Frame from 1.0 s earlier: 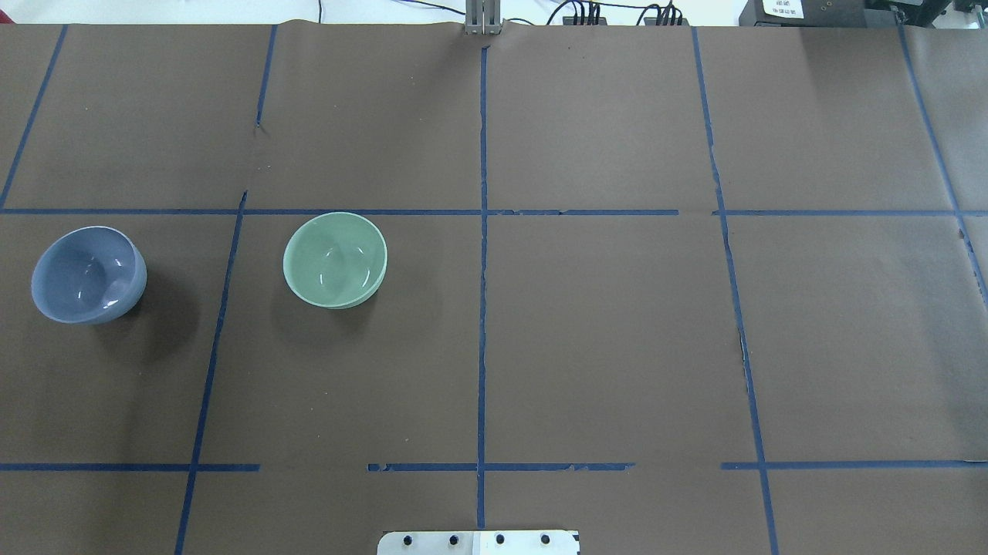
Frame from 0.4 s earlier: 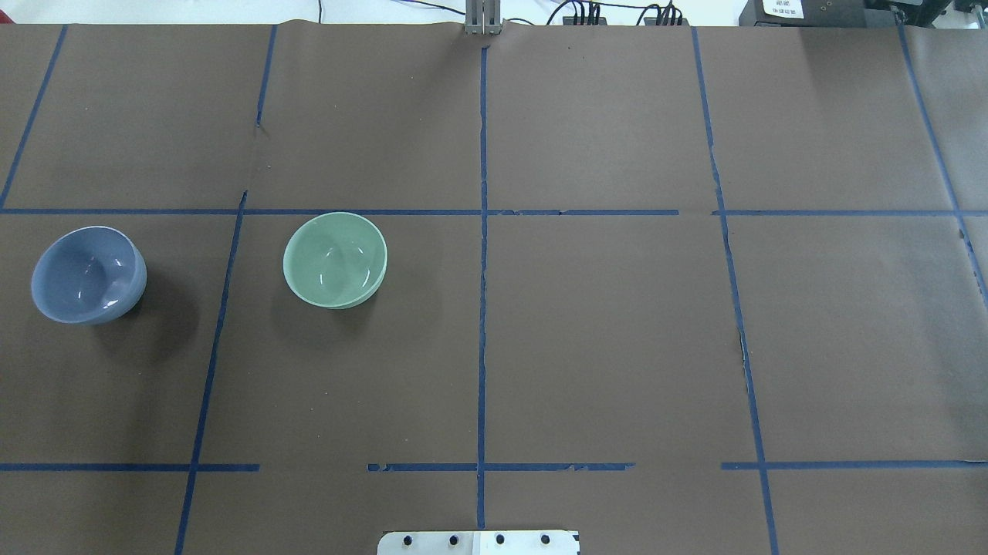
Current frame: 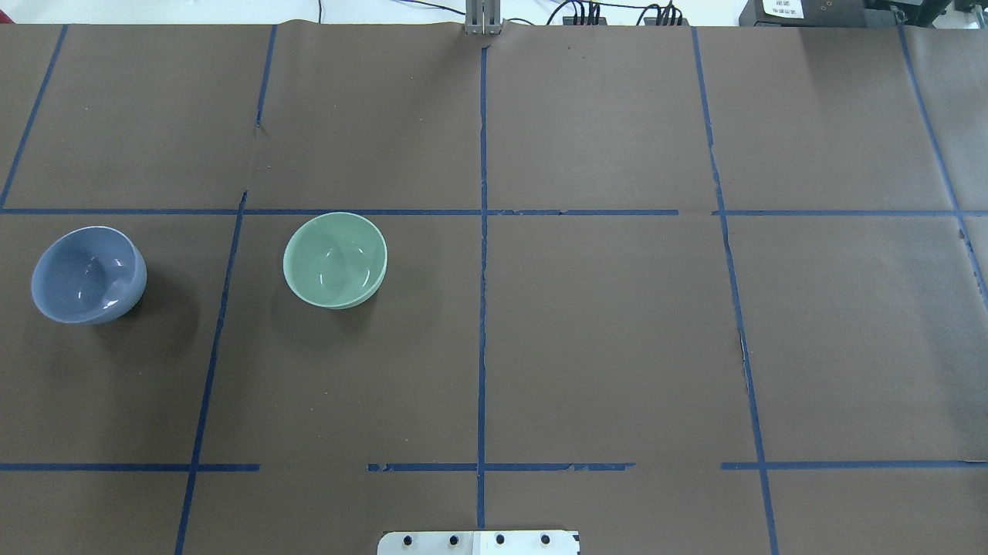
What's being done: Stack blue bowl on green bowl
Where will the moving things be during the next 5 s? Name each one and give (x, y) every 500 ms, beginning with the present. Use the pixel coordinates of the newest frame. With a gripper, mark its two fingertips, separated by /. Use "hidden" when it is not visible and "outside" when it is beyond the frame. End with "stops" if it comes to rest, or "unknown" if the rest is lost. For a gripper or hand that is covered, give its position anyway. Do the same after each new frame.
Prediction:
blue bowl: (88, 276) (88, 276) (88, 276) (89, 277) (92, 279) (67, 266) (8, 186) (75, 178) (249, 211) (319, 225) (320, 228)
robot's left gripper: outside outside outside/(40, 254) (25, 282)/(73, 281) (55, 284)/(64, 284) (37, 271)/(40, 271) outside (14, 192)/(18, 191) (204, 232)/(208, 231) (275, 243)/(278, 242) (276, 245)/(279, 244)

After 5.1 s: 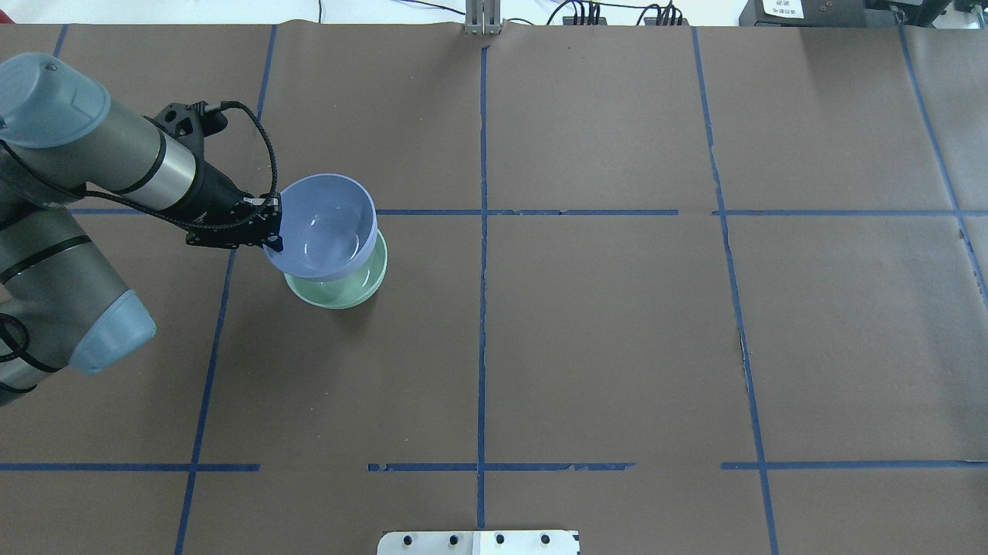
blue bowl: (320, 228) (322, 232) (332, 256) stops
robot's left gripper: (276, 245)/(279, 244) (275, 247)/(278, 246) (257, 254)/(297, 243) (242, 246)/(298, 230) (149, 159)/(208, 159) outside/(39, 125) outside outside outside stops

